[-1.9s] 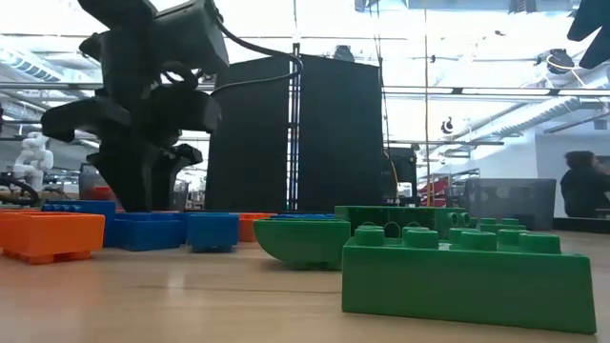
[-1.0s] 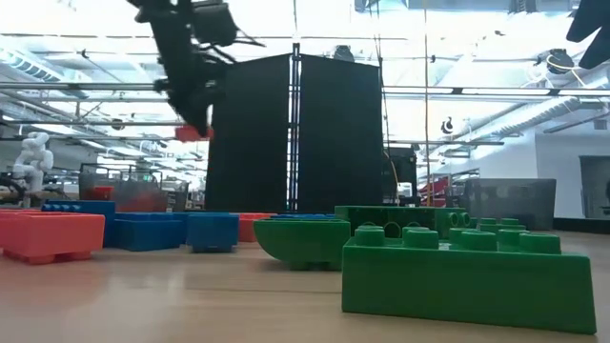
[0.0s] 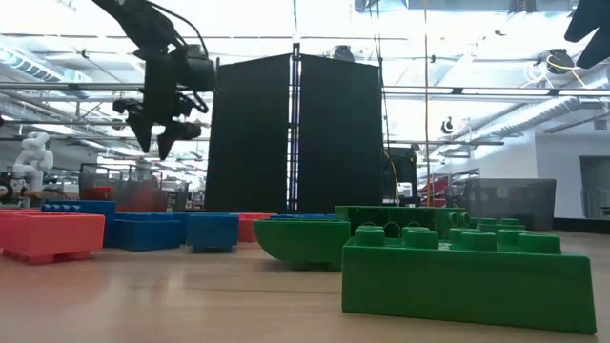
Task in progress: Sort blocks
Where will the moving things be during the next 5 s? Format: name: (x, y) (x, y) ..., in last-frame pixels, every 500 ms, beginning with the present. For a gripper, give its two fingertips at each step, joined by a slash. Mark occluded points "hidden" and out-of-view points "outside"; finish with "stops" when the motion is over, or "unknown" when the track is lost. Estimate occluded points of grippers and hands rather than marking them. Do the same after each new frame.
red block: (13, 225) (13, 225) (13, 225) (13, 225) (10, 225) (13, 191) (3, 223) (3, 226) (3, 226) (51, 193) (98, 160)
robot's left gripper: (147, 144)/(163, 151) (151, 139)/(162, 136) (77, 150)/(99, 142) (38, 170)/(64, 154) (20, 194)/(43, 187) (16, 176)/(41, 177) (16, 173)/(28, 170) outside outside (80, 146)/(90, 145) (132, 116)/(145, 118)

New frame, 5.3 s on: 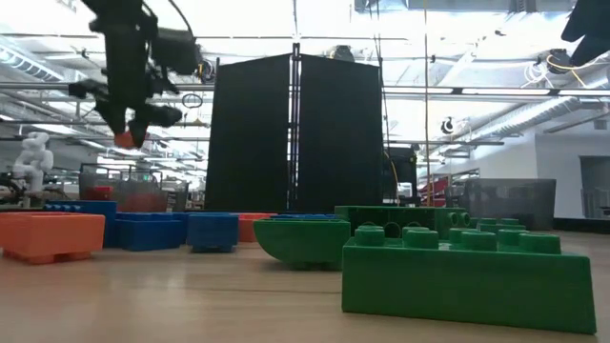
red block: (127, 140) (122, 173) (119, 194) stops
robot's left gripper: (125, 134)/(137, 138) (123, 165)/(136, 167) (128, 169)/(162, 168) (241, 111)/(256, 78) (263, 139)/(258, 107) (285, 178)/(276, 163) (260, 198)/(254, 204) (246, 198)/(267, 197) (274, 170)/(251, 182) (282, 194)/(249, 215) (279, 206)/(249, 222)

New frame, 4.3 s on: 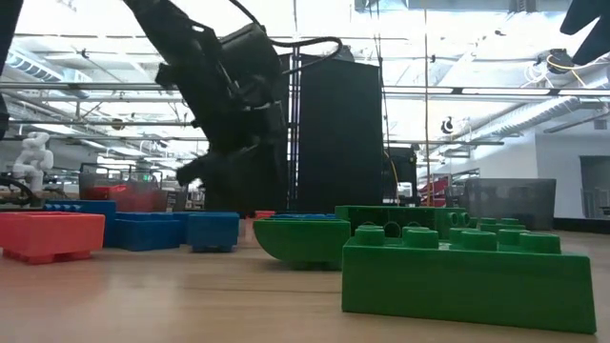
red block: (260, 221) (262, 221) (263, 221) (261, 220) (238, 200) (180, 136) (151, 160) (148, 196) stops
robot's left gripper: (284, 180)/(258, 201) (283, 201)/(251, 222) (289, 199)/(266, 210) (270, 218)/(256, 221) (264, 187)/(265, 187) (174, 126)/(183, 127) (156, 154)/(166, 156) (157, 157)/(184, 158) (165, 112)/(152, 75) (146, 96)/(85, 38) (132, 92)/(5, 21)
robot's right gripper: (564, 38)/(577, 65) (564, 38)/(578, 65) (564, 38)/(578, 65) (563, 37)/(580, 65) (563, 37)/(580, 65) (561, 40)/(578, 66) (551, 36)/(568, 62) (551, 35)/(568, 62) (551, 35)/(568, 62) (552, 35)/(569, 62) (559, 37)/(572, 63)

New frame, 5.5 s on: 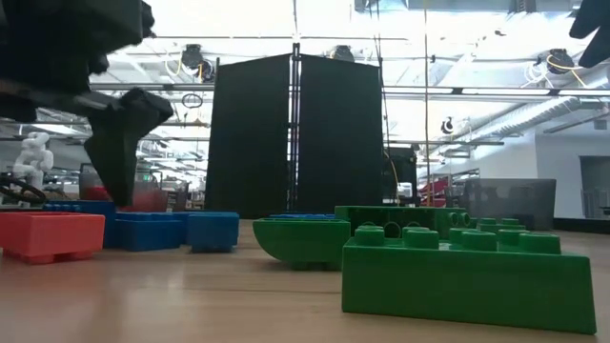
red rectangular block: (50, 236) (48, 234) (96, 184) (145, 133) (160, 130) (155, 159) (149, 188) (148, 193) stops
blue studded block: (80, 223) (59, 222) (65, 222) (70, 221) stops
blue rectangular block: (143, 232) (143, 232) (151, 231) (160, 230) stops
robot's left gripper: (130, 177)/(2, 165) (98, 213)/(4, 215) (130, 190)/(102, 188) (176, 112)/(177, 111) (176, 113)/(184, 114) (154, 159)/(165, 159) (148, 165)/(169, 167) (188, 122)/(187, 102) (143, 107)/(106, 74) (6, 147)/(51, 120) outside/(10, 159)
robot's right gripper: (574, 42)/(584, 67) (575, 43)/(583, 67) (575, 44)/(582, 67) (573, 44)/(577, 66) (560, 40)/(570, 63) (559, 40)/(571, 64) (558, 39)/(571, 64) (558, 39)/(571, 64) (557, 40)/(571, 64) (560, 41)/(570, 64) (567, 43)/(566, 62)

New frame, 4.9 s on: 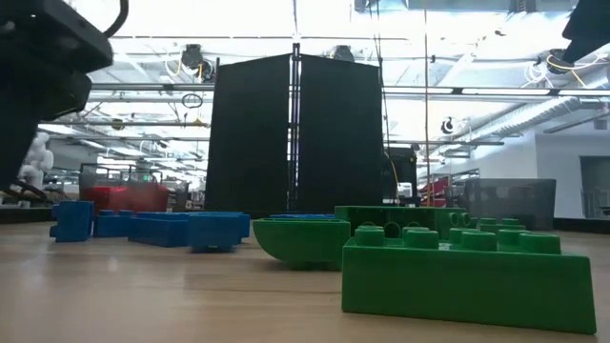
red block: hidden hidden (31, 175) (114, 102) (146, 113) (155, 137) (162, 160) (169, 182) stops
robot's left gripper: outside/(9, 151) outside outside/(32, 161) (136, 81)/(151, 81) (151, 100)/(163, 101) (145, 154)/(157, 155) (148, 169)/(161, 170) (177, 154)/(206, 140) (226, 84)/(237, 47) (263, 67)/(266, 18) (331, 70)/(324, 29)
robot's right gripper: (566, 42)/(566, 62) (570, 43)/(565, 62) (569, 48)/(563, 62) (567, 48)/(562, 62) (563, 46)/(565, 63) (560, 44)/(569, 64) (557, 39)/(571, 64) (503, 31)/(511, 62) (468, 59)/(478, 86) (519, 165)/(515, 160) (559, 132)/(558, 144)

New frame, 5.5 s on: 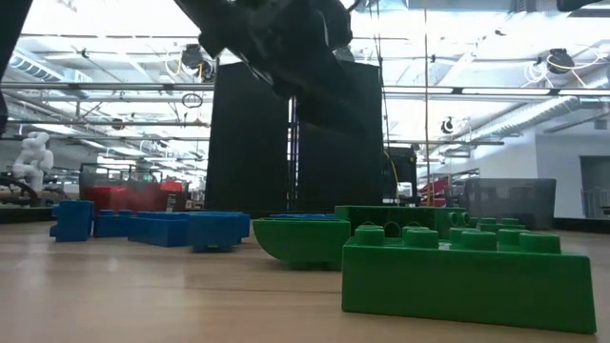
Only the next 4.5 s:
robot's left gripper: (369, 115)/(365, 75) (366, 101)/(395, 53) (371, 182)/(422, 172) (374, 216)/(398, 217) (393, 61)/(404, 50) outside outside outside outside outside
robot's right gripper: outside outside outside outside (500, 42)/(516, 80) outside outside outside outside outside

